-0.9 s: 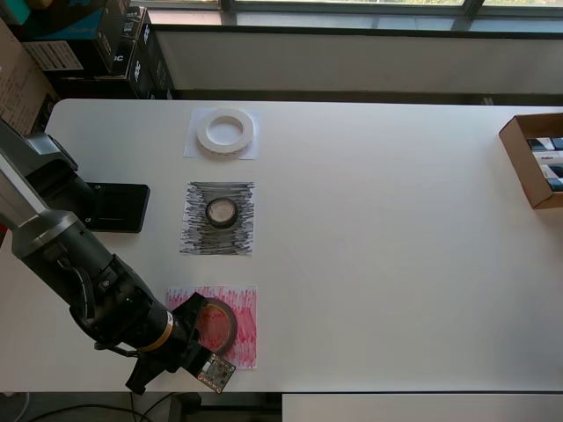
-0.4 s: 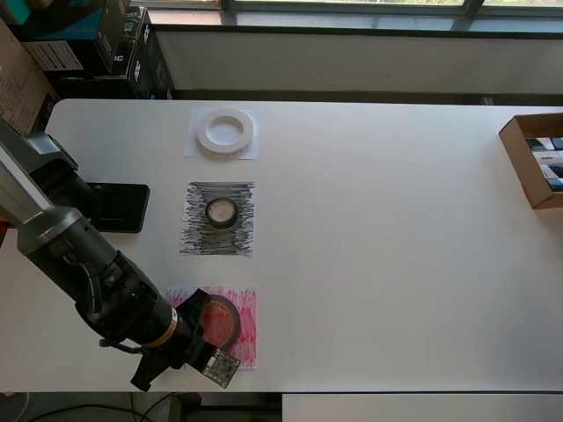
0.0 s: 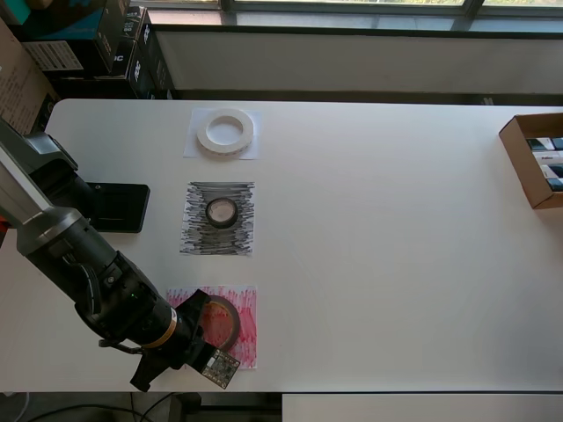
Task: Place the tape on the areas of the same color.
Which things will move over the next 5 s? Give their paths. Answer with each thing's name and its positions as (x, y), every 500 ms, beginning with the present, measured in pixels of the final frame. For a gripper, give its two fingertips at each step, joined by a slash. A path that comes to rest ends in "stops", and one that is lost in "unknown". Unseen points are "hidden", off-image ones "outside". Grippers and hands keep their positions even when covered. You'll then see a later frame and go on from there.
robot's right gripper: (196, 346)/(193, 352) (201, 346)/(198, 352) (201, 346)/(198, 352) (204, 337)/(197, 349) (216, 328)/(210, 342) (266, 230)/(265, 243) (277, 93)/(283, 100) (225, 75)/(228, 77) (189, 89)/(189, 89) (175, 97)/(175, 97) (164, 95)/(164, 96)

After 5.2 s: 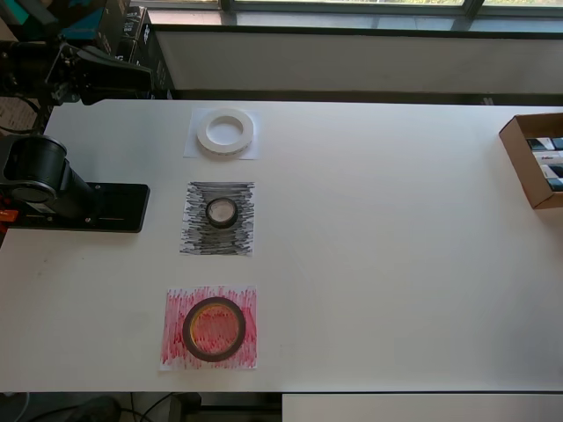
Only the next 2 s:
robot's right gripper: (149, 80)/(148, 80) (137, 101)/(137, 101) (132, 110)/(132, 110) (133, 113)/(133, 113) (141, 122)/(141, 122)

